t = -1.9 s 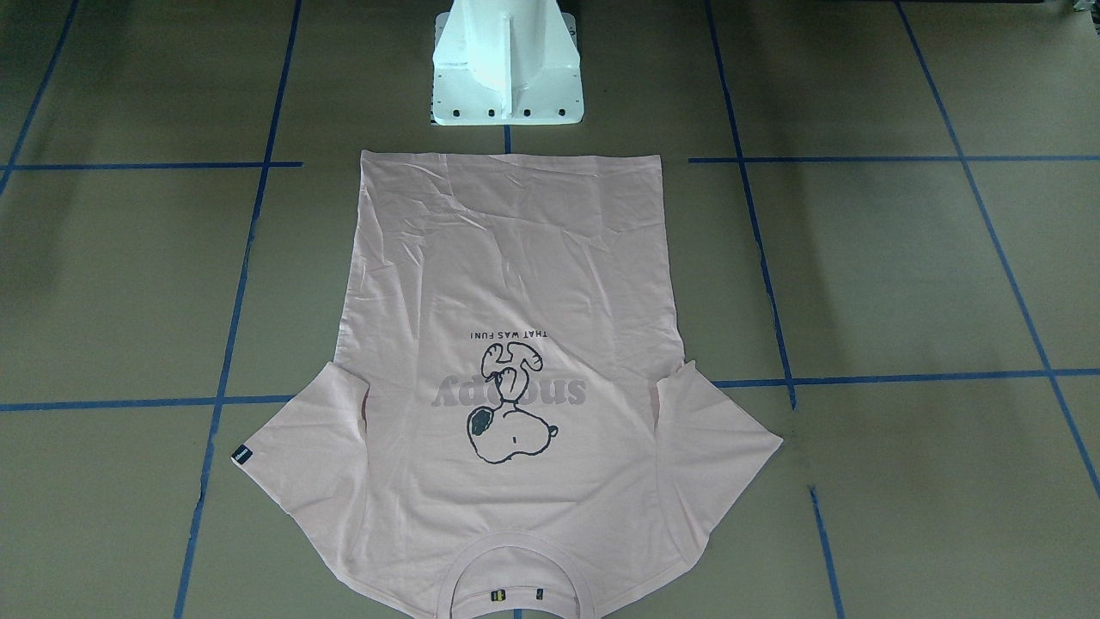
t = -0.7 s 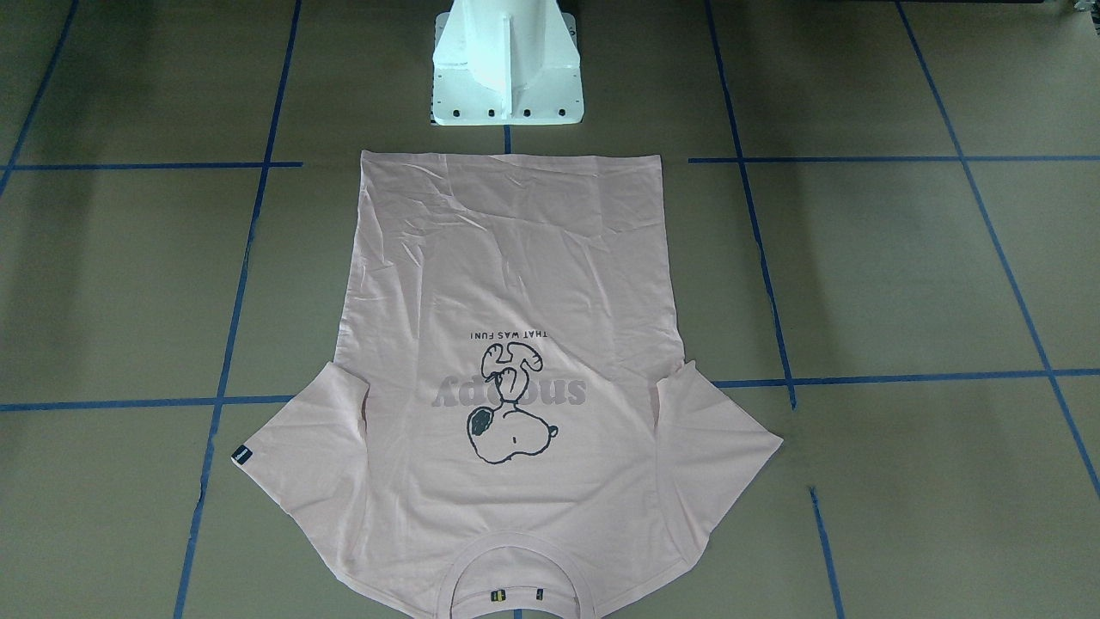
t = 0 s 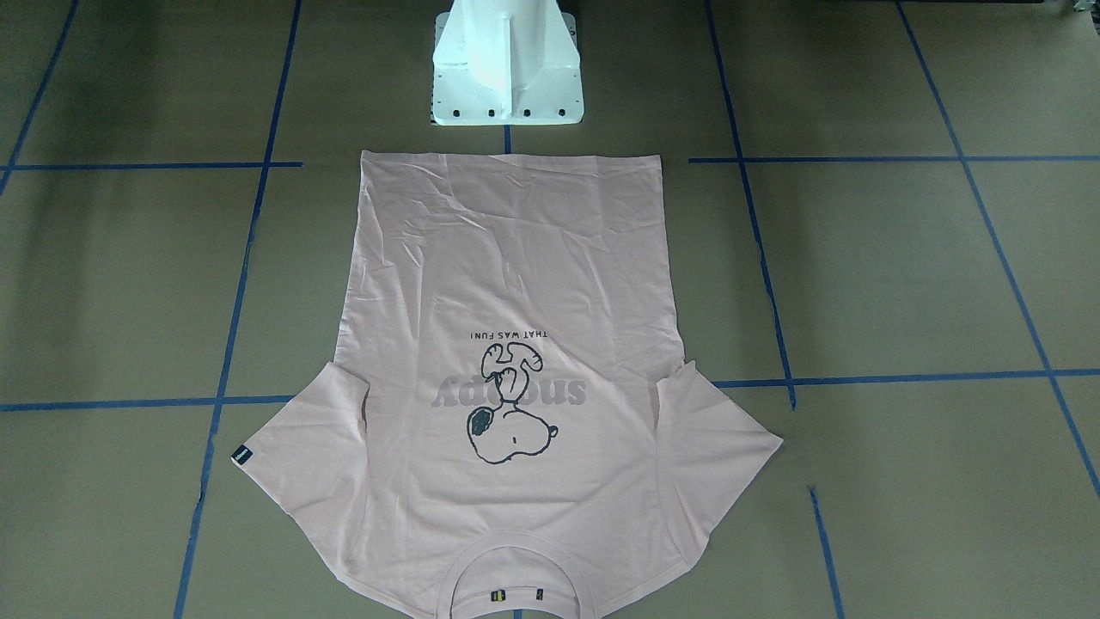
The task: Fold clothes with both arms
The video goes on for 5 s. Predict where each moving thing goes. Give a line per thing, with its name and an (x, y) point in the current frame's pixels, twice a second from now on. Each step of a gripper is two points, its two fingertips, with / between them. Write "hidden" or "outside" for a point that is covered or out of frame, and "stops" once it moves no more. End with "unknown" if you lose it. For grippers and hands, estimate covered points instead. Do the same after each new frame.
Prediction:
robot's right gripper: outside (21, 340)/outside (194, 433)/(123, 440) (247, 458)/(198, 463) (251, 461)/(210, 464) (253, 460)/(214, 463) (269, 462)/(232, 465) (272, 462)/(235, 465) (262, 464)/(241, 466) (273, 472)/(270, 472) (359, 470)/(357, 470)

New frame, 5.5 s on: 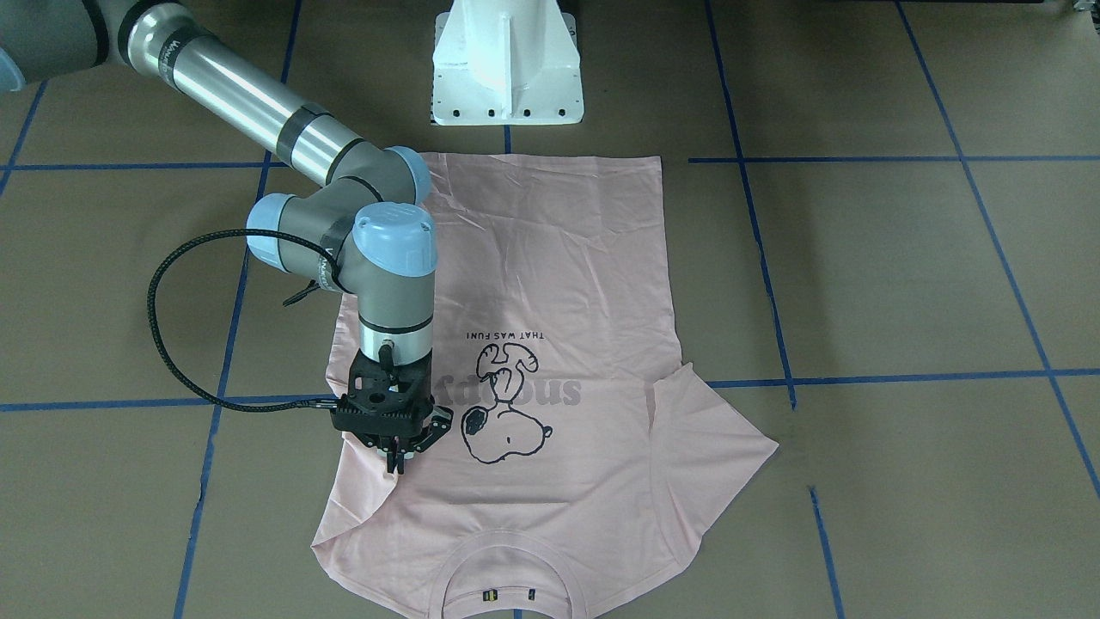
robot's left gripper: outside outside outside (1016, 382)/(947, 357) (855, 434)/(812, 430) (794, 439)/(759, 437) (779, 446)/(748, 443) (774, 448)/(748, 446) (751, 449)/(750, 448) (703, 434)/(702, 434) (607, 422)/(607, 422)
robot's right gripper: (400, 470)/(397, 470) (442, 468)/(400, 465) (386, 442)/(304, 449) (160, 388)/(69, 413) (88, 366)/outside stops

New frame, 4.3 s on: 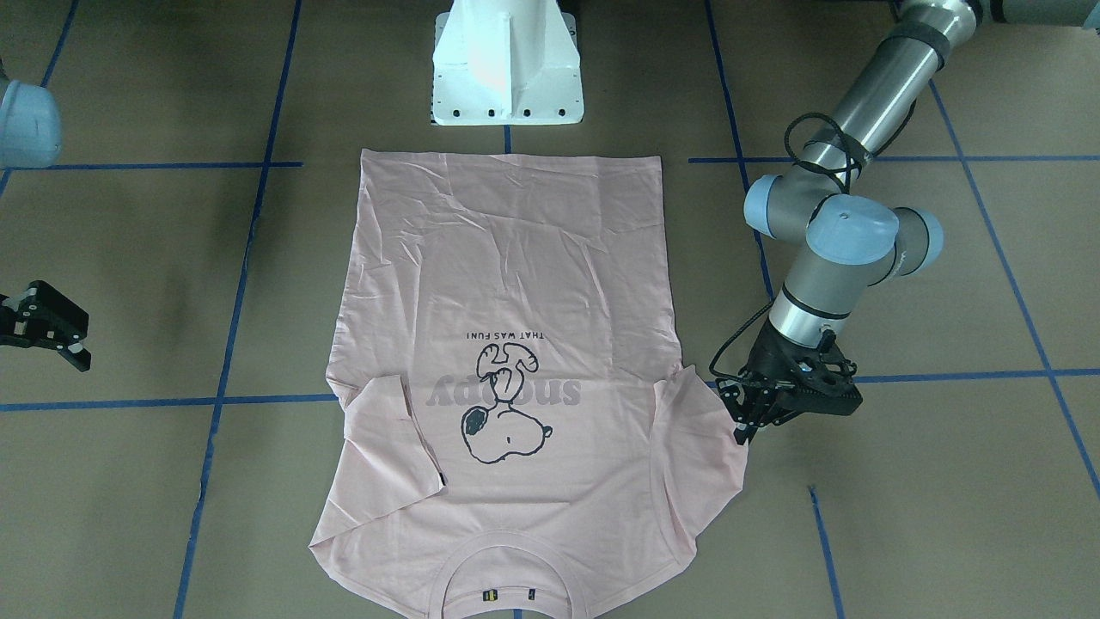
robot's left gripper: (736, 445)/(735, 444) (642, 418)/(641, 418) (606, 428)/(598, 429) (639, 401)/(578, 399) (667, 304)/(604, 292) (643, 200)/(587, 184) (660, 165)/(615, 159) (667, 172)/(639, 170) (664, 175)/(644, 174) (660, 171)/(641, 170) (656, 167)/(641, 167)
robot's right gripper: (86, 368)/outside (85, 368)/outside (86, 368)/outside (132, 353)/(44, 376) (270, 246)/(198, 257) (352, 156)/(291, 162) (380, 120)/(324, 124) stops

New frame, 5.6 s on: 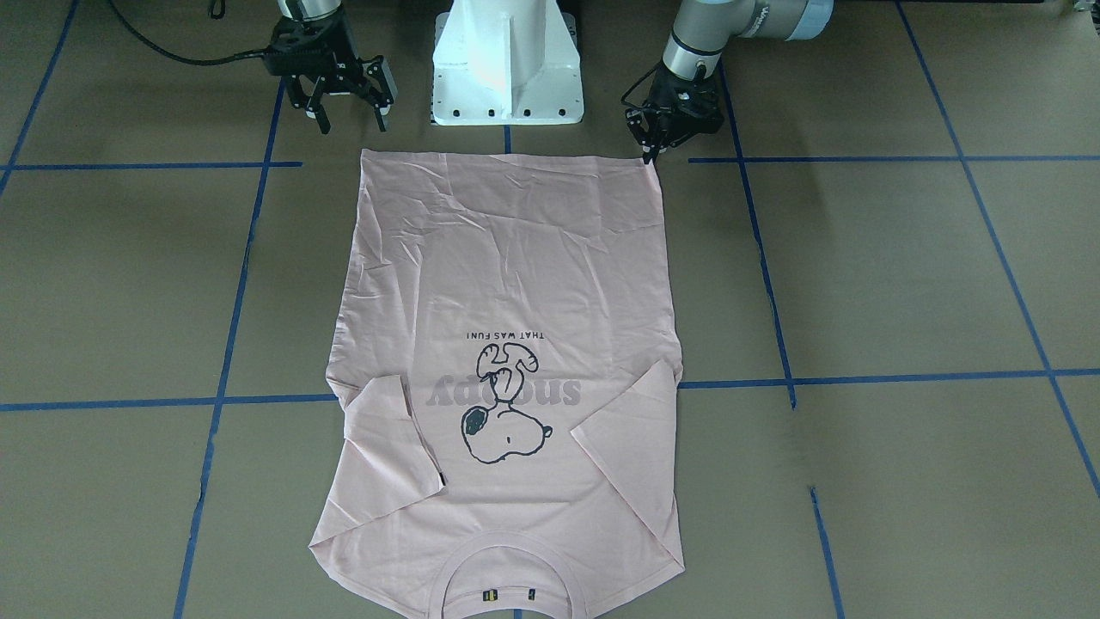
pink Snoopy T-shirt: (505, 394) (505, 394) (505, 394) (505, 394) (505, 394) (505, 390) (505, 329) (505, 268) (507, 290) (509, 325) (512, 348)
robot's left gripper: (647, 165)/(646, 165) (644, 164)/(643, 164) (642, 162)/(641, 162) (642, 162)/(641, 162) (641, 162)/(640, 162) (641, 162)/(640, 162) (635, 143)/(634, 143) (639, 33)/(638, 33) (655, 56)/(654, 56) (706, 207)/(704, 207) (702, 328)/(701, 327)
robot's right gripper: (384, 130)/(329, 133) (378, 153)/(340, 152) (386, 163)/(352, 162) (385, 166)/(356, 165) (383, 168)/(357, 166) (372, 167)/(372, 167) (370, 153)/(369, 153) (341, 53)/(341, 53) (325, 54)/(325, 54) (311, 206)/(311, 206) (324, 352)/(324, 352)

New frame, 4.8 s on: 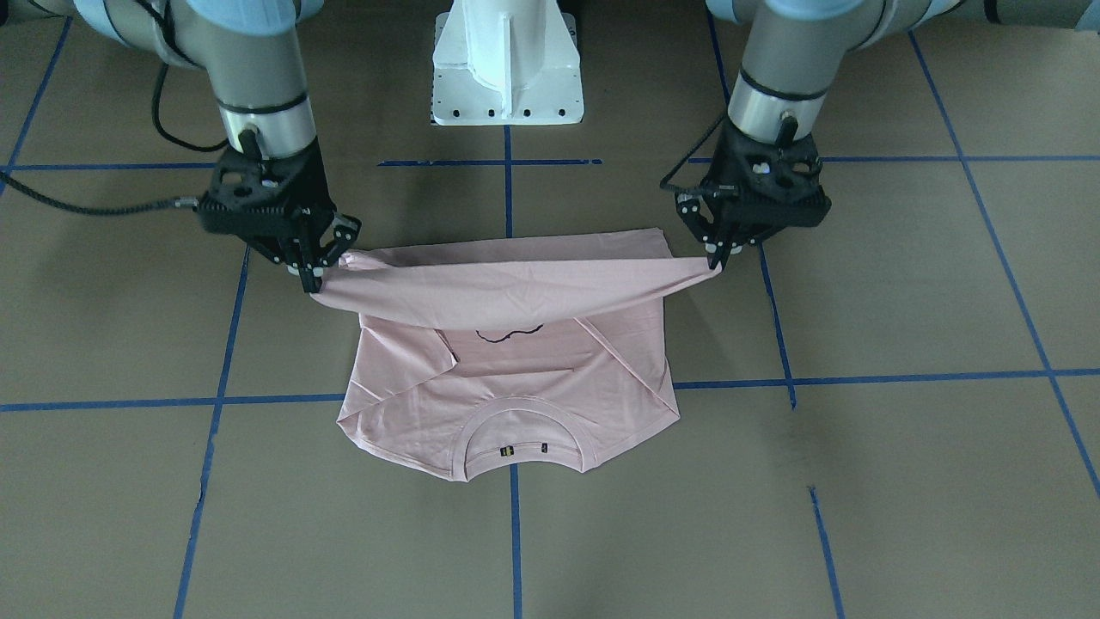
pink Snoopy T-shirt: (511, 346) (514, 350) (517, 355) (519, 358) (519, 358) (519, 358) (519, 358) (519, 358) (519, 358) (520, 359) (528, 363)
robot's left gripper: (710, 278)/(709, 278) (702, 388)/(701, 388) (708, 424)/(707, 424) (723, 410)/(681, 404) (745, 313)/(682, 296) (702, 258)/(666, 253) (684, 256)/(658, 254) (674, 251)/(653, 249) (667, 246)/(648, 244) (653, 243)/(653, 243) (682, 269)/(682, 269)
robot's right gripper: (316, 296)/(316, 296) (335, 420)/(335, 420) (346, 447)/(345, 447) (369, 442)/(329, 442) (338, 410)/(264, 423) (329, 401)/(255, 414) stops

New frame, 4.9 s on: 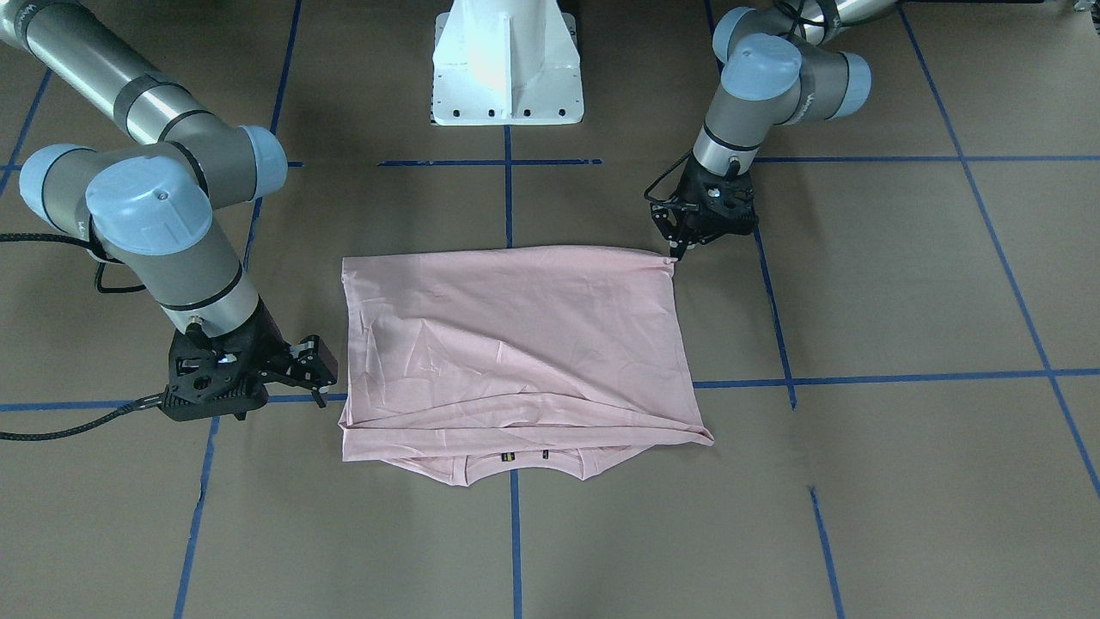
pink Snoopy T-shirt: (521, 359) (576, 391) (605, 415) (633, 438) (648, 451) (648, 451) (648, 451) (648, 451) (626, 437) (590, 415) (559, 395)
robot's left gripper: (674, 262)/(674, 262) (776, 362)/(775, 362) (834, 525)/(834, 525) (872, 542)/(841, 537) (889, 526)/(813, 509) (886, 524)/(810, 507) (884, 523)/(809, 506) (884, 523)/(808, 506) (883, 523)/(808, 506) (880, 520)/(804, 501) (877, 514)/(801, 495)
robot's right gripper: (324, 403)/(250, 416) (324, 403)/(250, 415) (336, 401)/(263, 411) (384, 391)/(314, 398) (493, 403)/(453, 401) (512, 401)/(485, 399) (509, 399)/(485, 398) (507, 395)/(493, 394) (501, 393)/(501, 393) (482, 377)/(481, 377) (427, 293)/(427, 293)

